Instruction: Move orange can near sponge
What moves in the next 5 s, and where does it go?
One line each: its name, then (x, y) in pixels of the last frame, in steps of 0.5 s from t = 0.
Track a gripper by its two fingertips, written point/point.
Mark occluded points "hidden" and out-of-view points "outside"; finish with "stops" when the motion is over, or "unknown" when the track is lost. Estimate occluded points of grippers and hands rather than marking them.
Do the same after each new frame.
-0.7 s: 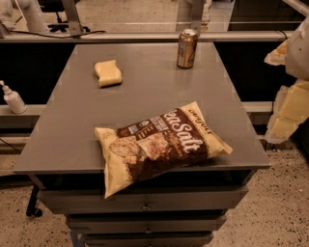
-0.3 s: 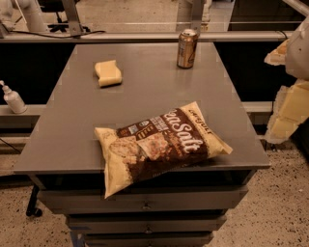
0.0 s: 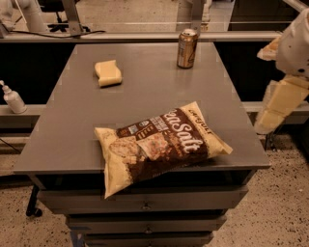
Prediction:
robot gripper: (261, 130)/(259, 55) (238, 107)/(249, 46) (222, 87)/(244, 41) (210, 71)/(240, 38) (202, 59)/(234, 38) (199, 59)/(231, 37) (195, 56)/(227, 37) (189, 57)/(220, 38) (179, 57)/(209, 39) (176, 55)/(195, 42) (177, 51)/(187, 42)

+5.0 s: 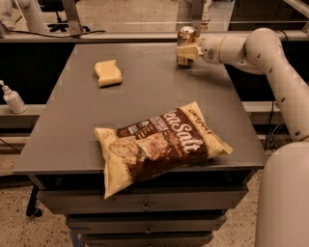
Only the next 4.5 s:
orange can: (186, 46) (174, 44) (159, 47) (143, 53) (130, 58) (121, 61) (117, 62) (116, 63) (117, 66) (117, 66)
yellow sponge: (108, 73) (108, 73) (108, 73) (108, 73) (105, 73) (100, 73) (98, 73) stops
robot gripper: (177, 51)/(187, 42) (165, 49)/(176, 40) (150, 53)/(161, 43) (134, 60)/(144, 48) (121, 64)/(132, 52) (111, 67)/(122, 55) (107, 68)/(119, 56) (106, 70)/(119, 55) (104, 74)/(124, 52) (120, 73)/(144, 46)

